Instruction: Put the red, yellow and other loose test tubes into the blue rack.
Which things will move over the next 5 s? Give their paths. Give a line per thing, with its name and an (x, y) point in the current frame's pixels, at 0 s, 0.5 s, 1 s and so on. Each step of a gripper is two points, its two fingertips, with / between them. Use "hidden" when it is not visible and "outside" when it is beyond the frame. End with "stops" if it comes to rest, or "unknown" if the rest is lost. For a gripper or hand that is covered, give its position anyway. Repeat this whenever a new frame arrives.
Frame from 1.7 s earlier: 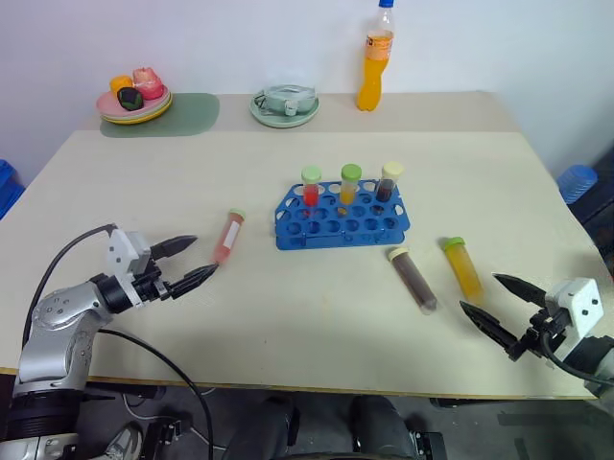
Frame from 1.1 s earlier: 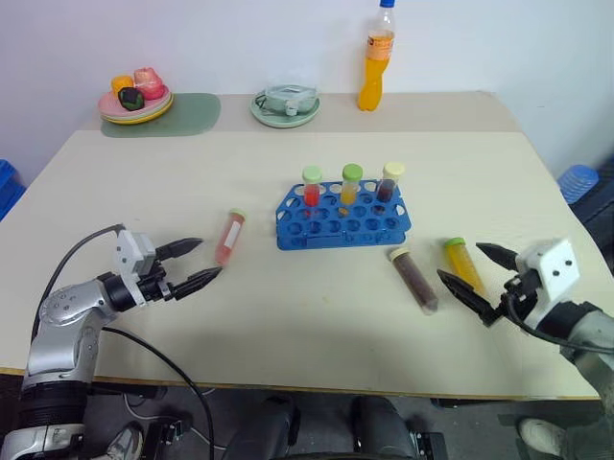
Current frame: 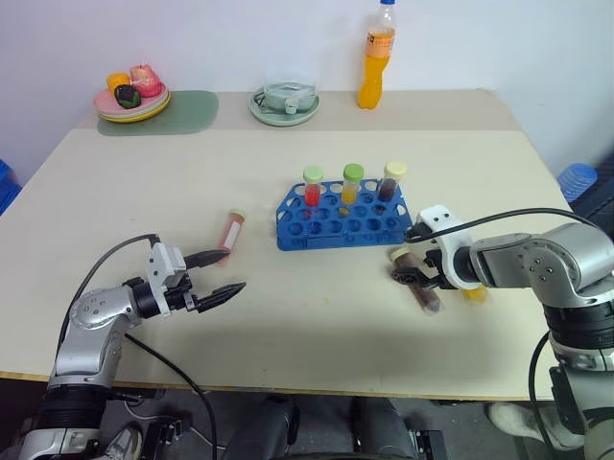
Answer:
dark brown test tube with cream cap: (416, 280) (407, 284) (373, 239) (382, 200) (389, 196) (388, 201) (385, 207) (386, 211) stops
yellow test tube with green cap: (466, 271) (466, 271) (466, 271) (461, 267) (455, 266) hidden hidden hidden (459, 265) stops
red test tube with pale green cap: (229, 238) (229, 238) (229, 238) (223, 239) (218, 242) (217, 242) (217, 242) (220, 241) stops
left gripper: (231, 252)/(247, 283) (233, 255)/(250, 285) (235, 256)/(253, 286) (238, 246)/(255, 275) (238, 243)/(256, 272) (239, 245)/(257, 273) (240, 246)/(258, 275) (244, 246)/(262, 275) (251, 246)/(268, 274) (250, 250)/(267, 279) (245, 257)/(262, 286)
right gripper: (391, 275)/(422, 253) (384, 281)/(404, 263) (356, 239)/(374, 223) (371, 196)/(394, 186) (379, 186)/(403, 181) (374, 188)/(404, 179) (368, 192)/(405, 176) (383, 216)/(423, 196) (422, 252)/(461, 235) (444, 258)/(478, 245) (439, 260)/(460, 247)

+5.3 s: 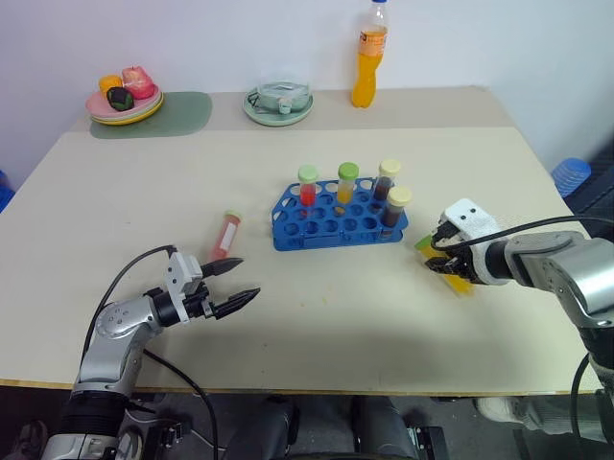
yellow test tube with green cap: (445, 265) (358, 226) (331, 197) (335, 203) (339, 209) (342, 214) (347, 213) (351, 213) (353, 214) (348, 213) (358, 215)
red test tube with pale green cap: (225, 239) (223, 240) (217, 242) (217, 242) (217, 242) (217, 242) (220, 241) (223, 239) (217, 238) (207, 218) (267, 189)
left gripper: (244, 260)/(261, 288) (248, 256)/(266, 285) (248, 251)/(267, 280) (241, 239)/(263, 263) (234, 228)/(260, 247) (220, 216)/(250, 228) (218, 220)/(246, 229) (217, 224)/(241, 231) (214, 226)/(231, 228) (206, 205)/(221, 210) (259, 175)/(283, 185)
right gripper: (425, 264)/(442, 249) (339, 227)/(366, 210) (316, 189)/(342, 182) (324, 209)/(351, 192) (332, 229)/(360, 201) (348, 255)/(379, 224) (357, 251)/(386, 215) (367, 246)/(394, 205) (369, 246)/(397, 206) (368, 248)/(396, 207) (375, 249)/(401, 209)

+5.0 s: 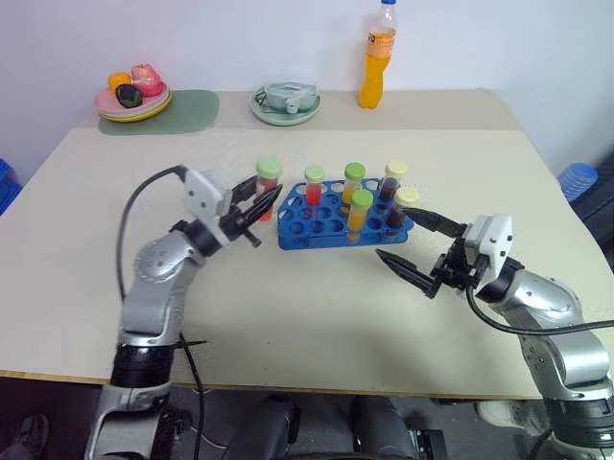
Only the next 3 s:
red test tube with pale green cap: (267, 189) (314, 196) (327, 199) (324, 202) (323, 206) (321, 212) (321, 215)
left gripper: (259, 175)/(283, 185) (306, 183)/(329, 192) (321, 186)/(342, 194) (319, 191)/(341, 199) (317, 195)/(338, 204) (315, 201)/(336, 210) (315, 203)/(343, 224)
right gripper: (375, 249)/(401, 209) (403, 260)/(435, 223) (416, 272)/(450, 238) stops

